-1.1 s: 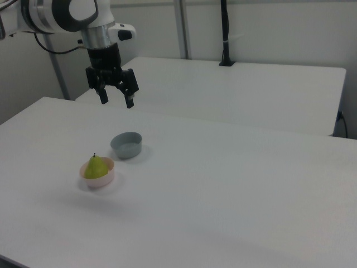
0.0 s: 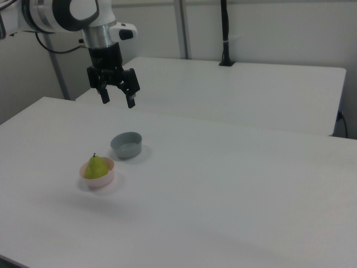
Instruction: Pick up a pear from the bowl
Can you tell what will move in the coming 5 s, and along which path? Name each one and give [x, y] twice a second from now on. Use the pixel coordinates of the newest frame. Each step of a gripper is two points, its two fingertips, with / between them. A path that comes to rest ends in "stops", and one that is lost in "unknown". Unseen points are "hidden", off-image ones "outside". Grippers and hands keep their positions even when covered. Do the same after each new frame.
green pear: [96, 170] [96, 170] [96, 170] [96, 170] [96, 170] [96, 170] [96, 170] [96, 170] [96, 170] [95, 161] [90, 144]
gripper: [132, 107]/[109, 103] [130, 107]/[107, 103] [102, 103]/[78, 101] [87, 117]/[62, 117] [92, 143]/[67, 143] [100, 157]/[75, 157] [104, 166]/[80, 166] [107, 172]/[84, 172] [107, 172]/[87, 173] [107, 172]/[88, 172] [103, 153]/[84, 154]

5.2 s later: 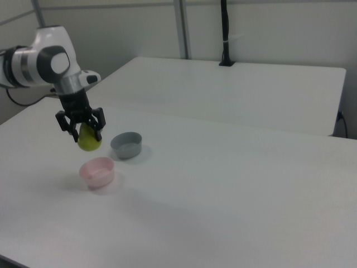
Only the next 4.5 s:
green pear: [89, 137] [118, 144] [147, 152] [173, 161] [178, 173] [182, 182] stops
gripper: [100, 141]/[80, 143] [126, 135]/[106, 135] [172, 146]/[151, 146] [185, 165]/[164, 164] [192, 182]/[172, 180] [193, 188]/[173, 186] [196, 184]/[170, 182] [183, 154]/[157, 153] [149, 130]/[124, 129] [130, 120]/[106, 118]

